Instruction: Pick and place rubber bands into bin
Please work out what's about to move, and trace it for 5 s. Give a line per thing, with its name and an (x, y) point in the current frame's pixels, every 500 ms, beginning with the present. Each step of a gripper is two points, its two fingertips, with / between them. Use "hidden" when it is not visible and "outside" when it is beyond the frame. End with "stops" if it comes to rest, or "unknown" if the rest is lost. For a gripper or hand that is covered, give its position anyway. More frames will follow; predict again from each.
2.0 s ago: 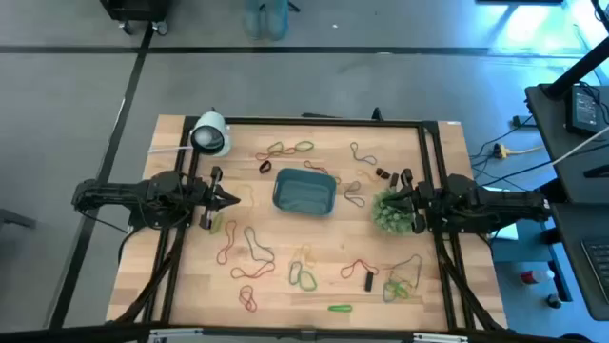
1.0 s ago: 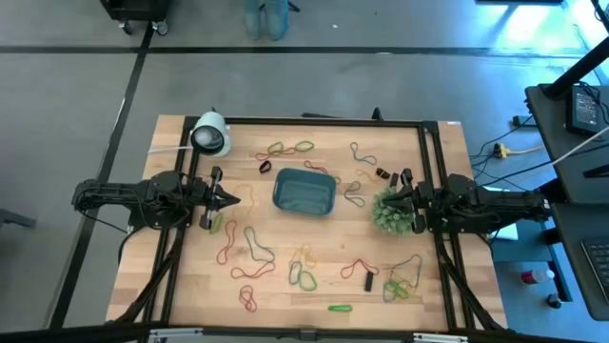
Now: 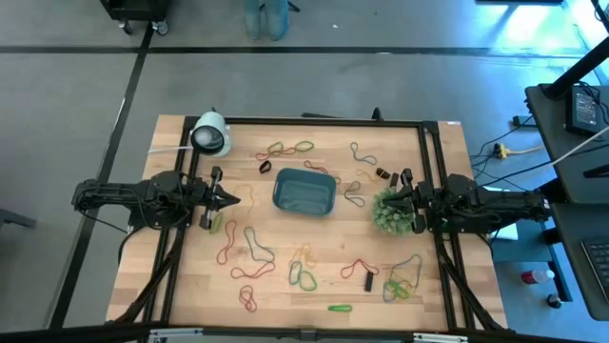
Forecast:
grey rubber band: (363, 154) (363, 154) (363, 154) (363, 154) (363, 154) (362, 154) (362, 154) (362, 153) (366, 151) (357, 155) (332, 174)
robot's right gripper: (384, 203)/(383, 201) (384, 203)/(383, 201) (384, 199)/(384, 198) (379, 173)/(379, 173) (367, 145)/(367, 145) (367, 153)/(371, 150) (370, 159)/(375, 156) (373, 158)/(373, 158) (380, 145)/(380, 145) (357, 149)/(357, 149) (328, 167)/(328, 167)

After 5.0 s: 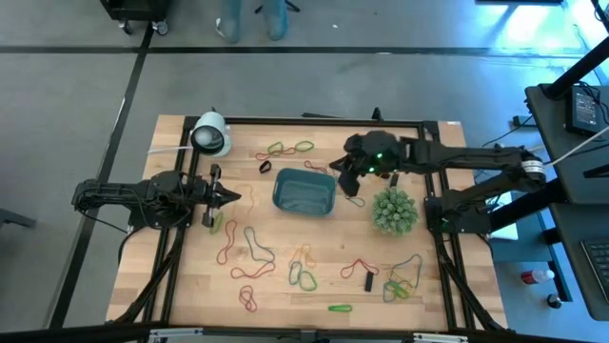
grey rubber band: (332, 174) hidden (306, 197) (303, 202) stops
robot's left gripper: (241, 197)/(241, 198) (242, 188)/(242, 189) (241, 182)/(241, 183) (241, 182)/(241, 183) (242, 183)/(242, 183) (244, 174)/(244, 174) (254, 174)/(254, 175) (260, 166)/(263, 172) (262, 161)/(265, 166) (267, 166)/(268, 166) (277, 162)/(277, 162)
robot's right gripper: (328, 167)/(328, 167) (309, 183)/(309, 183) (304, 189)/(305, 188) (306, 194)/(307, 189) (334, 178)/(334, 177) (365, 175)/(365, 174) stops

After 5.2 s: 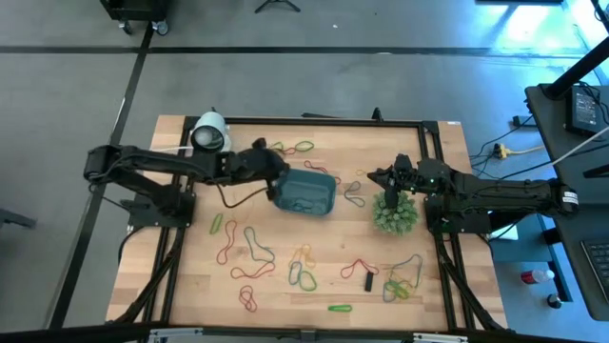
robot's left gripper: (291, 166)/(291, 166) (315, 186)/(315, 186) (312, 197)/(312, 197) (308, 195)/(309, 202) (306, 189)/(307, 196) (278, 186)/(278, 186) (260, 187)/(260, 187) stops
robot's right gripper: (367, 176)/(367, 175) (367, 176)/(368, 176) (368, 178)/(368, 177) (368, 178)/(368, 177) (368, 178)/(368, 177) (368, 177)/(368, 177) (363, 162)/(363, 162) (358, 159)/(358, 158) (361, 171)/(363, 168) (364, 174)/(368, 170) (365, 174)/(366, 173)

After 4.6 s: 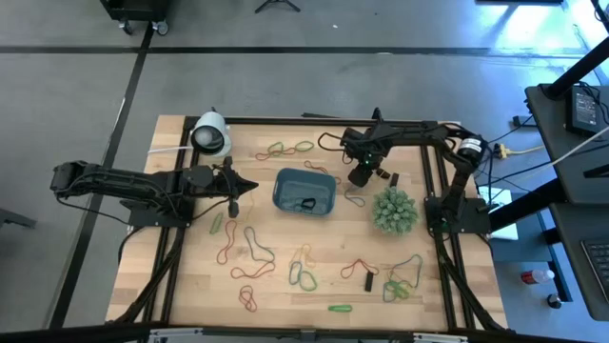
small yellow rubber band: (367, 176) (367, 176) hidden hidden (319, 169) (302, 181) hidden hidden (304, 193) hidden (306, 202)
robot's right gripper: (364, 174)/(368, 169) (365, 174)/(366, 174) (368, 165)/(368, 165) (349, 156)/(349, 156) (315, 167)/(315, 167) (304, 188)/(304, 188) (307, 196)/(307, 195) (307, 199)/(309, 192) (309, 199)/(311, 192) (309, 195)/(311, 188) (317, 187)/(317, 186)

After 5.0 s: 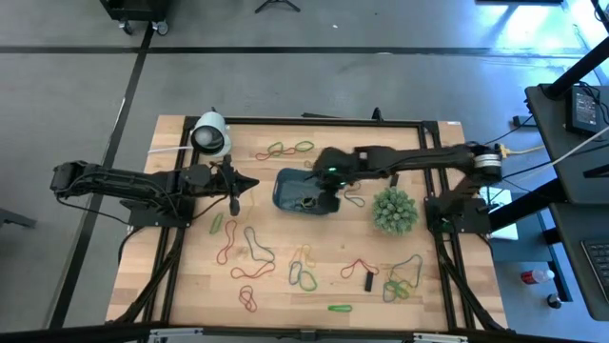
long yellow rubber band: (244, 202) (244, 202) (244, 202) (244, 202) (244, 202) (244, 202) (244, 202) (245, 202) (249, 199) (267, 191) (283, 186)
robot's left gripper: (259, 182)/(259, 182) (258, 182)/(258, 182) (243, 178)/(245, 180) (234, 185)/(237, 188) (233, 189)/(234, 190) (238, 189)/(239, 189) (239, 189)/(242, 191) (239, 190)/(240, 190) (251, 182)/(251, 182) (276, 158)/(276, 159) (297, 169)/(297, 169)
robot's right gripper: (317, 187)/(317, 186) (347, 199)/(347, 198) (352, 203)/(352, 202) stops

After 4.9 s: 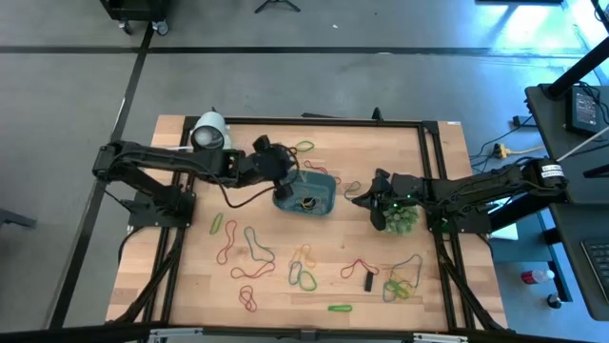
long yellow rubber band: (282, 185) (290, 191) (299, 197) stops
grey rubber band: (354, 194) (354, 194) (354, 194) (354, 194) (354, 194) (354, 194) (354, 194) (354, 194) (355, 194) (358, 194) (359, 182)
robot's left gripper: (294, 164)/(294, 164) (301, 183)/(301, 183) (296, 192)/(297, 195) (295, 185)/(298, 194) (283, 174)/(285, 179) (262, 185)/(262, 185) stops
robot's right gripper: (352, 203)/(352, 202) (352, 203)/(352, 202) (352, 203)/(352, 202) (352, 203)/(352, 202) (352, 202)/(352, 202) (351, 200)/(351, 199) (353, 173)/(355, 170) (354, 179)/(358, 174) (356, 187)/(359, 182) (362, 186)/(362, 186) (367, 171)/(367, 171)

